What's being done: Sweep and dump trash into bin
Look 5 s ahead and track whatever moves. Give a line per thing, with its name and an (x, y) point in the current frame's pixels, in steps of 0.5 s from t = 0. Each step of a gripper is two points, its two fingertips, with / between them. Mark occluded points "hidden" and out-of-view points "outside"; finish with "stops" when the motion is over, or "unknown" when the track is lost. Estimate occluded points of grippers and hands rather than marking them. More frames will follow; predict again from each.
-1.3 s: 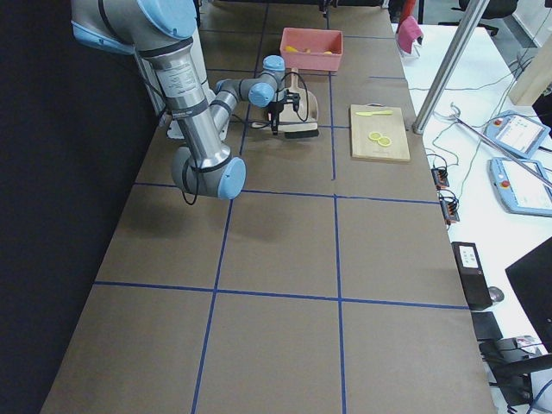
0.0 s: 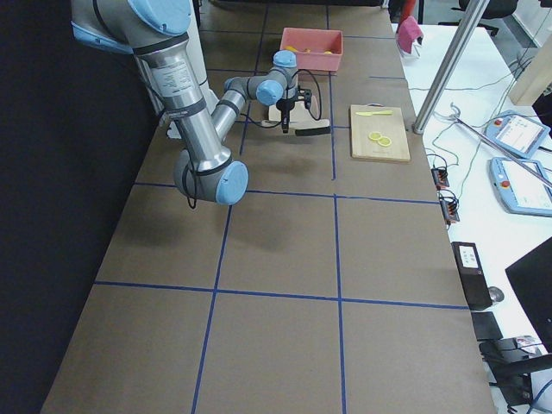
beige hand brush with black bristles: (304, 128) (310, 161) (310, 194) (300, 225) (290, 253) (285, 258) stops
robot's right gripper: (285, 129)/(285, 133) (292, 153)/(292, 158) (288, 205)/(289, 210) (268, 241)/(270, 247) (268, 251)/(268, 257) (264, 256)/(263, 262) (268, 250)/(267, 266) (278, 254)/(279, 281) (285, 258)/(286, 288) stops

